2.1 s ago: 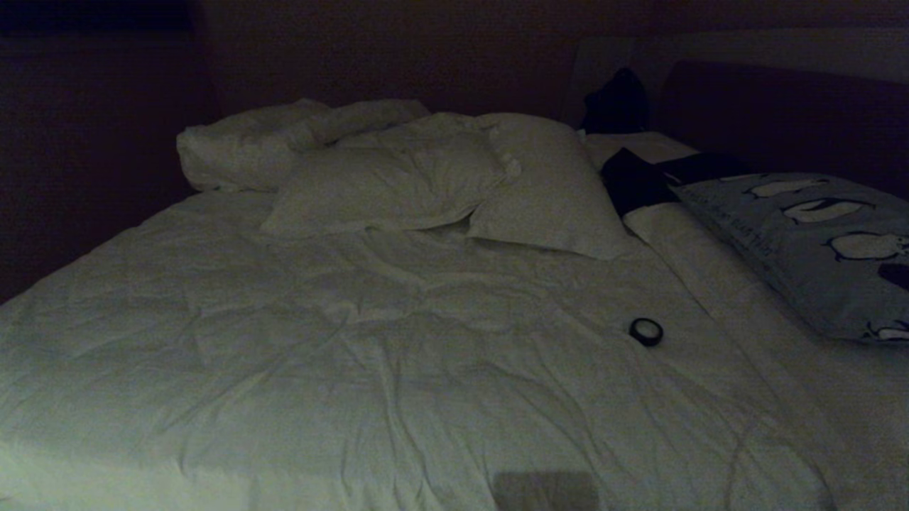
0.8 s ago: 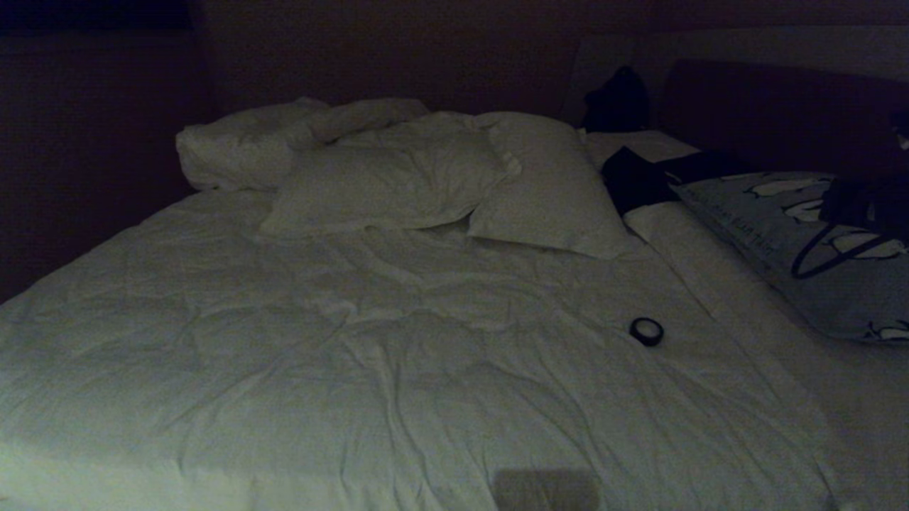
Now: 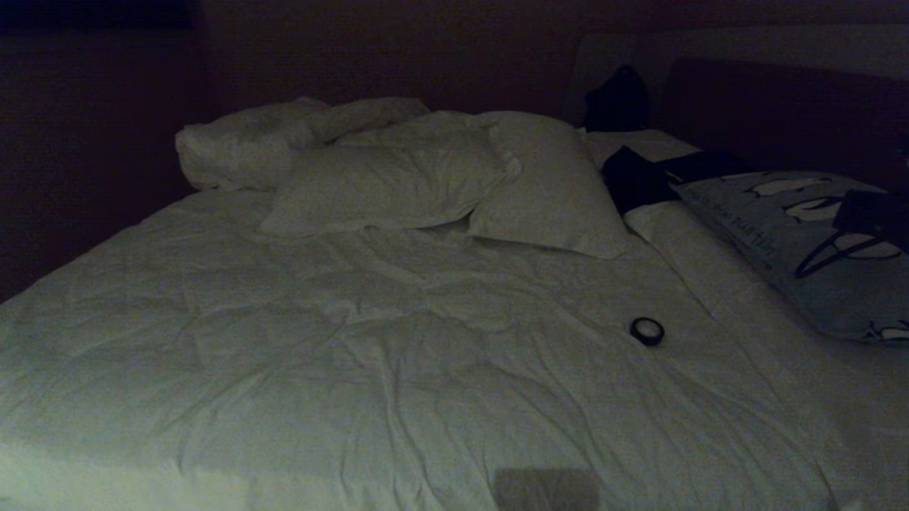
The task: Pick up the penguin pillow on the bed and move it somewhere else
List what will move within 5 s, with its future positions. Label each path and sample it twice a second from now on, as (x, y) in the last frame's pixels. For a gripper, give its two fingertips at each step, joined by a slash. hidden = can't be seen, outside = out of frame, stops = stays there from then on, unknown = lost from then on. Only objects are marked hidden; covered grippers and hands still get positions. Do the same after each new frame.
robot's right gripper: (843, 195)/(844, 195) (878, 197)/(879, 197) (878, 191)/outside (873, 195)/outside (868, 210)/outside (844, 238)/outside (829, 256)/(898, 271) (824, 264)/(892, 279) (822, 267)/(889, 281) (836, 266)/(880, 276) (869, 257)/(870, 257)

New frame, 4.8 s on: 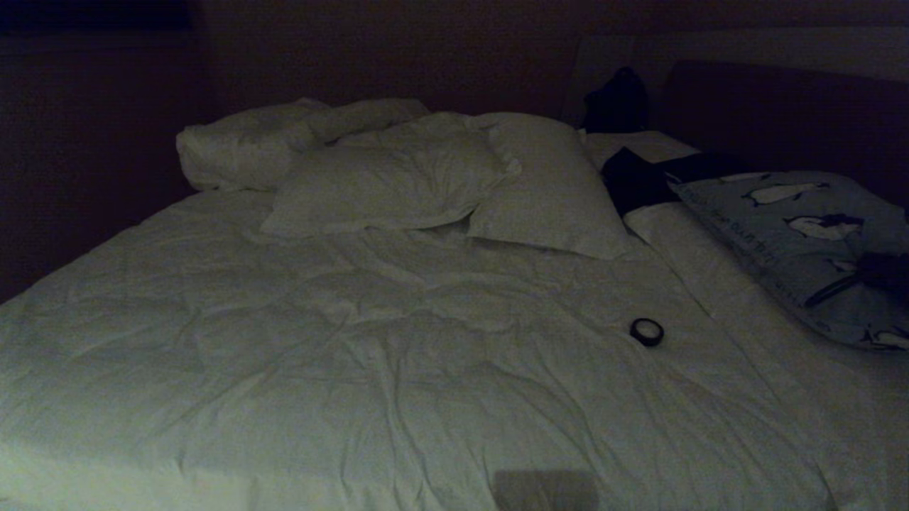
blue penguin pillow: (831, 251) (831, 249) (831, 246) (833, 235) (837, 217) (834, 193) (829, 172) stops
robot's right gripper: (852, 260)/(878, 265) (871, 253)/(872, 254) (870, 243)/(871, 244) (883, 203)/(884, 204) outside outside outside outside stops

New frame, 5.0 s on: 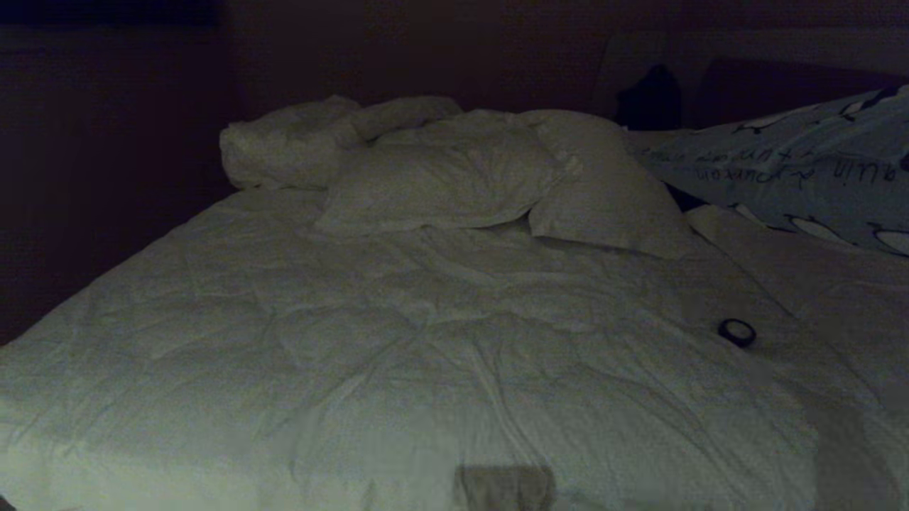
blue penguin pillow: (825, 169) (824, 170) (826, 174) (824, 172) (821, 176) (821, 176) (821, 176) (821, 176) (823, 178) (827, 186) (845, 195)

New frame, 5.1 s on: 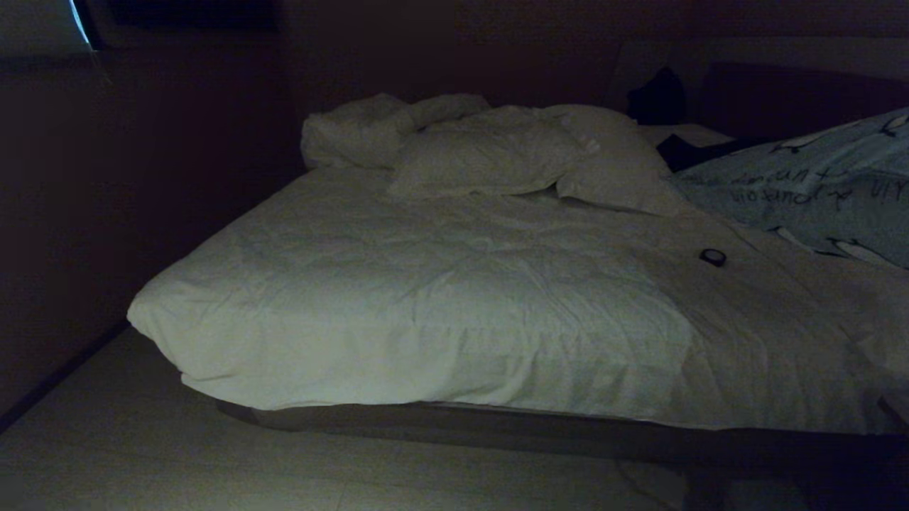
blue penguin pillow: (849, 196) (873, 270) hidden hidden hidden hidden hidden hidden hidden hidden hidden

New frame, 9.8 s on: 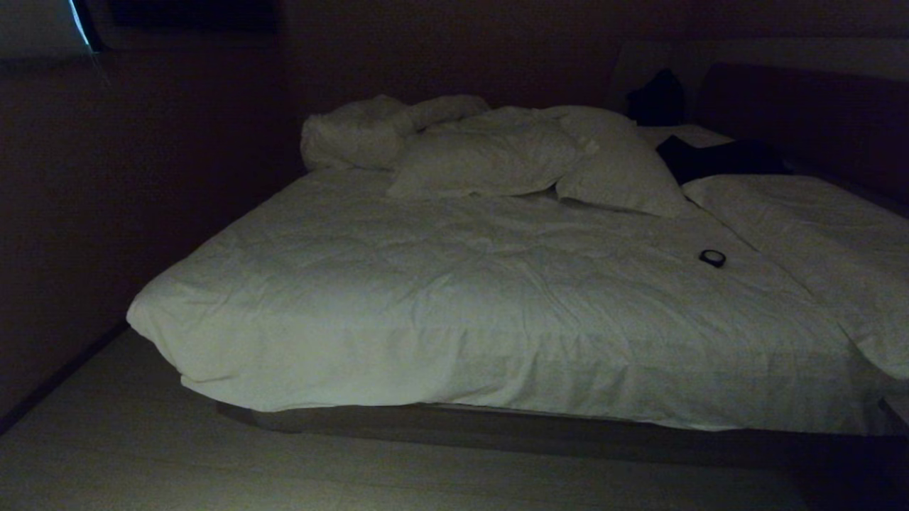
robot's right gripper: outside outside (841, 434)/(842, 434) (883, 491)/(883, 491) outside outside stops

